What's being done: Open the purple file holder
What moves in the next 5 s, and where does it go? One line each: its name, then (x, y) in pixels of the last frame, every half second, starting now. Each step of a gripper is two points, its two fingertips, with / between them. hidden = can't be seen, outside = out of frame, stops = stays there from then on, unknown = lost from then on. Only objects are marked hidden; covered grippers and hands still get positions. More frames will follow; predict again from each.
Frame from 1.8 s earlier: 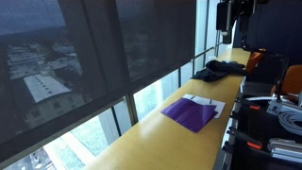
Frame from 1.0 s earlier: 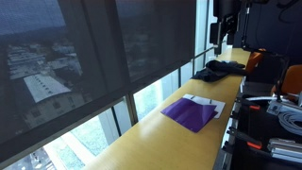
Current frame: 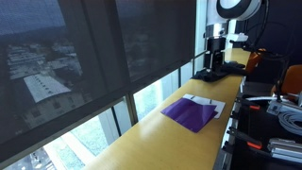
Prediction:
gripper: (218, 73)/(210, 77) (223, 77)/(218, 81) (222, 83)/(216, 87) (219, 86)/(213, 90) (215, 86)/(208, 89) (205, 90)/(197, 94) (206, 93)/(198, 97) (212, 90)/(204, 93) (213, 94)/(205, 96) (215, 102)/(206, 103) (216, 102)/(208, 103)

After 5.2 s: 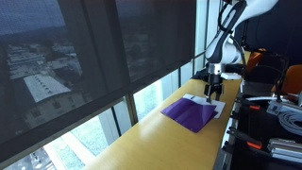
purple file holder: (190, 114) (190, 114) (190, 114) (190, 114) (189, 115) (186, 116) (185, 117) (187, 113) (187, 106) (185, 98) (179, 103)
gripper: (217, 101)/(209, 102) (219, 101)/(211, 103) (219, 103)/(211, 105) (214, 104)/(206, 106) (212, 107)/(203, 110) (209, 109)/(204, 111) (206, 110)/(205, 110) (205, 101)/(205, 101) (209, 84)/(209, 84) (201, 80)/(201, 80) (191, 89)/(191, 89)

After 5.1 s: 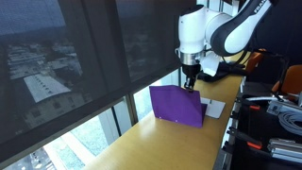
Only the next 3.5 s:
purple file holder: (177, 105) (180, 106) (176, 107) (175, 110) (174, 111) (173, 117) (168, 132) (168, 132)
gripper: (191, 92)/(191, 92) (192, 93)/(192, 94) (187, 95)/(187, 96) (185, 99)/(185, 99) (184, 101)/(184, 105) (181, 90)/(179, 102) (190, 79)/(184, 90) (205, 71)/(199, 79)

